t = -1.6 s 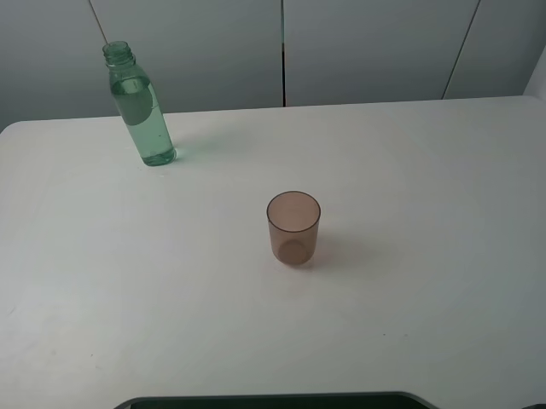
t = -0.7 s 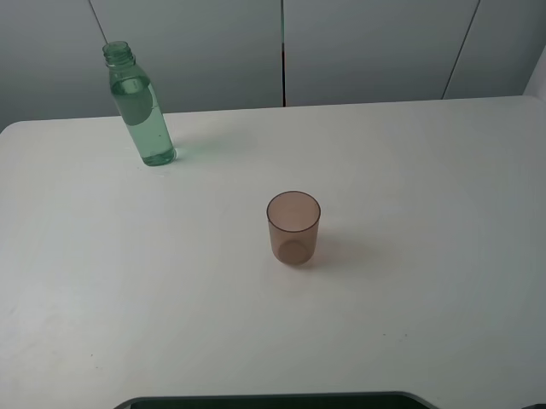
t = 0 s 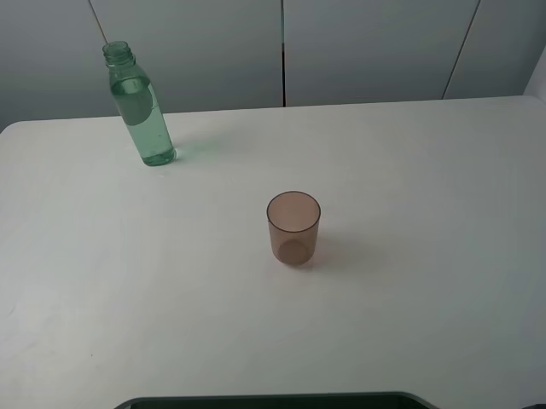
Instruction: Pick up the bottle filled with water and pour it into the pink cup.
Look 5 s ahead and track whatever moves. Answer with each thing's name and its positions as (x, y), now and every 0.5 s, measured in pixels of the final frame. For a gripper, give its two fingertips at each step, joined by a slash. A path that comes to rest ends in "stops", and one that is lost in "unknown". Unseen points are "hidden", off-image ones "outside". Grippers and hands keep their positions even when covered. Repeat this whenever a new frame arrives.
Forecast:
green translucent water bottle: (139, 106) (139, 106) (139, 106) (139, 106) (139, 106) (139, 106) (141, 104) (147, 102) (151, 100) stops
black robot gripper: outside outside outside (83, 118)/(27, 117) (114, 113)/(65, 108) (133, 113)/(89, 107) (155, 116)/(114, 109) (177, 115)/(136, 107) (187, 108)/(148, 100) (189, 105)/(149, 97) (188, 103)/(151, 96)

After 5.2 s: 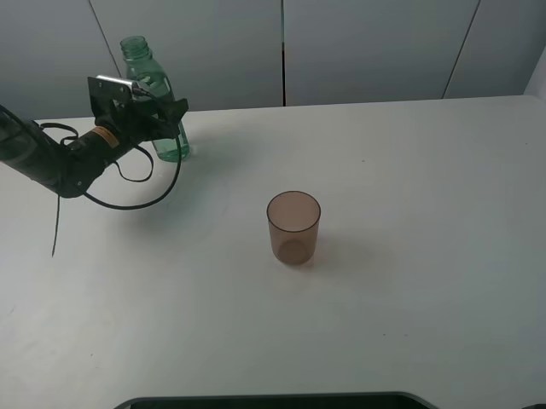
green translucent water bottle: (154, 101) (156, 101) (156, 101) (172, 86) (189, 72) (237, 91) (255, 107) (254, 119) (251, 129) (249, 132) (249, 135)
black robot gripper: (186, 102)/(151, 95) (188, 101)/(153, 95) (188, 101)/(154, 95) (206, 95)/(172, 83) (224, 89)/(190, 71) (265, 120)/(233, 90) (280, 138)/(250, 94) (276, 151)/(257, 100) (268, 160)/(260, 110) (261, 164)/(261, 114) (258, 164)/(264, 114)

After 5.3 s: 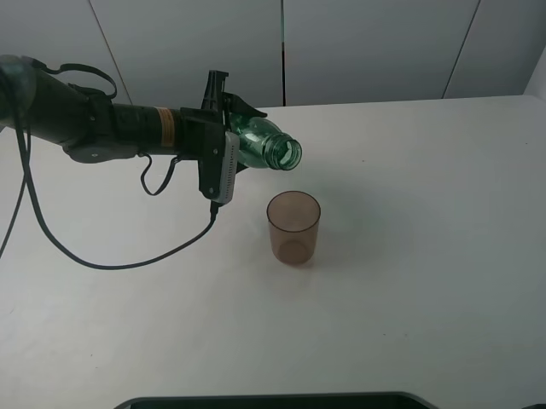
green translucent water bottle: (250, 138) (252, 137) (254, 137) (252, 136) (251, 134) (251, 135) (250, 135) (250, 134) (251, 133) (252, 127) (254, 122)
black robot gripper: (253, 164)/(267, 115) (254, 162)/(271, 112) (255, 162)/(274, 112) (253, 160)/(273, 110) (251, 158)/(271, 108) (250, 158)/(272, 108) (249, 158)/(272, 108) (250, 158)/(273, 107) (250, 156)/(273, 105) (252, 151)/(274, 99) (254, 146)/(274, 93)

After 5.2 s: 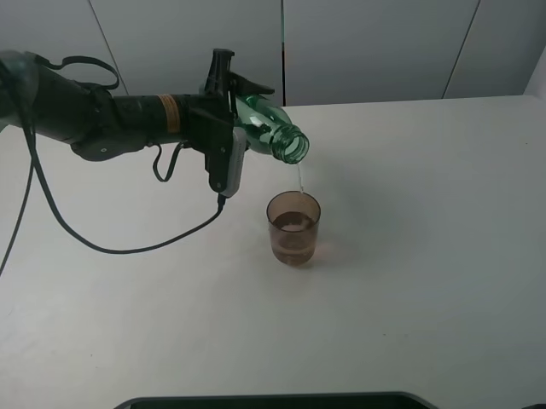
green translucent water bottle: (254, 120) (240, 45) (208, 0) (164, 19) (139, 61) (142, 96) (143, 103) (142, 106) (141, 108) stops
black robot gripper: (254, 144)/(275, 91) (265, 63)/(251, 34) (248, 7)/(205, 0) (201, 17)/(153, 15) (172, 59)/(129, 56) (173, 94)/(134, 92) (175, 99)/(134, 96) (175, 97)/(131, 95) (176, 96)/(129, 93) (155, 63)/(106, 61) (128, 20)/(78, 20)

